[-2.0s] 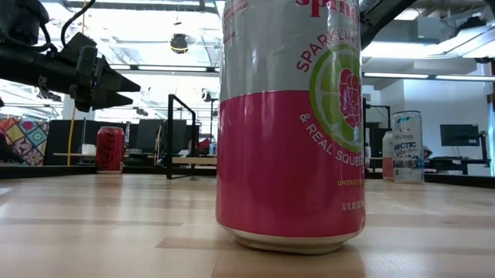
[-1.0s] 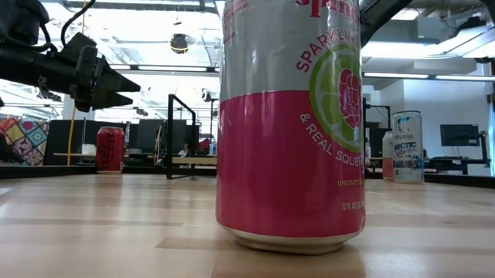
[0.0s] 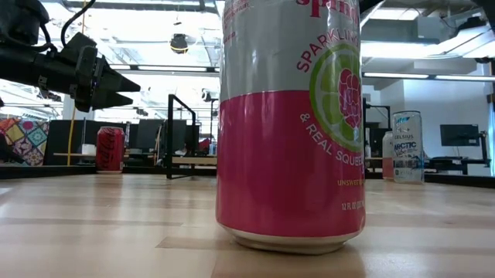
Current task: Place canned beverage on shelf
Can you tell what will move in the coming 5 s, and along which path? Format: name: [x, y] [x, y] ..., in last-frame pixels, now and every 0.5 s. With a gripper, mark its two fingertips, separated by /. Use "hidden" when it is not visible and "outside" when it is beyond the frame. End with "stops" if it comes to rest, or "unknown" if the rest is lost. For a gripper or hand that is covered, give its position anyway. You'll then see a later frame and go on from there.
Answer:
robot's left gripper: [132, 99]/[139, 89] [132, 99]/[139, 89] [132, 99]/[139, 89] [132, 99]/[139, 89] [132, 99]/[139, 89] [132, 99]/[139, 89] [132, 99]/[139, 89] [132, 103]/[140, 83] [136, 80]/[136, 47] [157, 5]/outside outside
robot's right gripper: [264, 114]/[264, 114] [266, 116]/[266, 116] [265, 116]/[266, 116] [262, 130]/[262, 130] [263, 130]/[264, 130] [270, 56]/[271, 56] [300, 9]/[299, 10] [318, 13]/[318, 14] [321, 11]/[320, 12] [319, 13]/[319, 14] [334, 37]/[334, 38]

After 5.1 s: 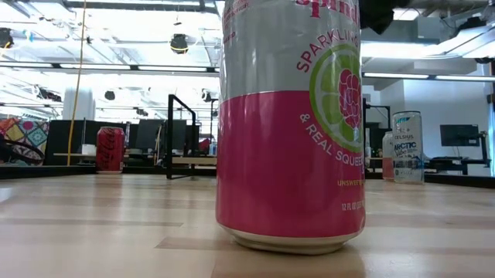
pink and white Spindrift can: [291, 113] [291, 113] [291, 113] [291, 113] [292, 112] [293, 112] [268, 0] [250, 55] [232, 110] hidden hidden
robot's left gripper: outside outside [314, 9]/outside [325, 45]/outside [328, 68]/outside [320, 69]/[288, 17] outside [240, 29]/[237, 12] [230, 105]/[234, 99] [234, 120]/[239, 116] [239, 115]/[237, 110]
robot's right gripper: [337, 40]/[337, 41] [344, 44]/[344, 45] [348, 40]/[348, 41] [346, 40]/[346, 41] [345, 39]/[345, 40] [345, 39]/[344, 40] [341, 34]/[340, 34] [335, 28]/[335, 29] [318, 39]/[318, 39] [308, 49]/[308, 49] [308, 51]/[308, 51]

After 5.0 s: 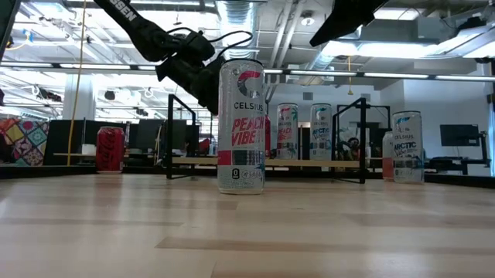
robot's left gripper: [240, 114]/[237, 109] [237, 118]/[236, 113] [221, 90]/[224, 87] [175, 57]/[174, 46] [140, 32]/[140, 9] [136, 65]/[138, 45] [138, 88]/[141, 71] [137, 99]/[140, 84] [134, 108]/[140, 94] stops
robot's right gripper: [308, 51]/[308, 51] [307, 55]/[307, 56] [304, 55]/[304, 55] [277, 62]/[277, 62] [245, 68]/[245, 69] [231, 85]/[231, 88] [230, 99]/[229, 101] [230, 105]/[228, 108] [230, 110]/[229, 112] [223, 108]/[228, 113] [212, 103]/[226, 109]

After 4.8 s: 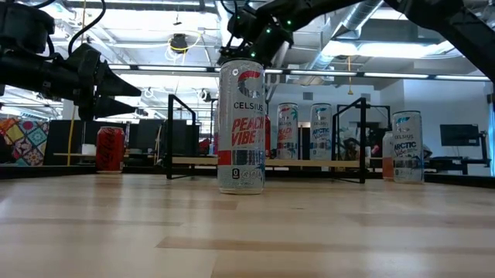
robot's right gripper: [217, 107]/[229, 111] [208, 95]/[222, 102] [222, 96]/[223, 97] [223, 90]/[220, 92] [219, 104]/[216, 105] [221, 105]/[219, 108] [218, 108]/[220, 110] [209, 105]/[216, 108] [214, 92]/[215, 95] [225, 96]/[222, 101] [222, 98]/[219, 102]

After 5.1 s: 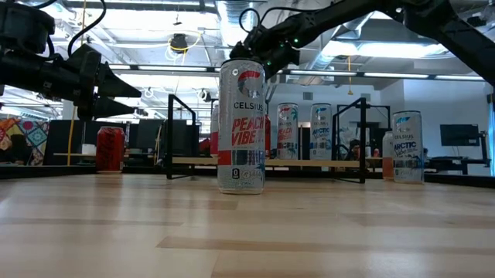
pink and white Spindrift can: [227, 129] [227, 129] [226, 129] [223, 130] [220, 130] stops
robot's right gripper: [222, 98]/[219, 102] [223, 102]/[221, 106] [218, 112]/[217, 114] [217, 115]/[221, 118] [206, 110]/[217, 116] [202, 108]/[216, 115] [203, 101]/[216, 109] [210, 85]/[218, 93] [214, 117]/[217, 118] [215, 124]/[215, 124] [211, 120]/[211, 120]

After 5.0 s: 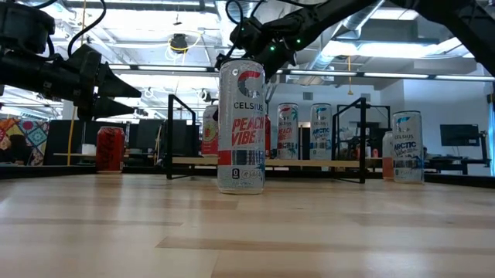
robot's right gripper: [211, 120]/[211, 120] [214, 120]/[214, 120] [217, 120]/[217, 120] [217, 124]/[217, 124] [218, 125]/[218, 125] [220, 125]/[220, 124] [214, 121]/[214, 121] [216, 118]/[216, 118] stops

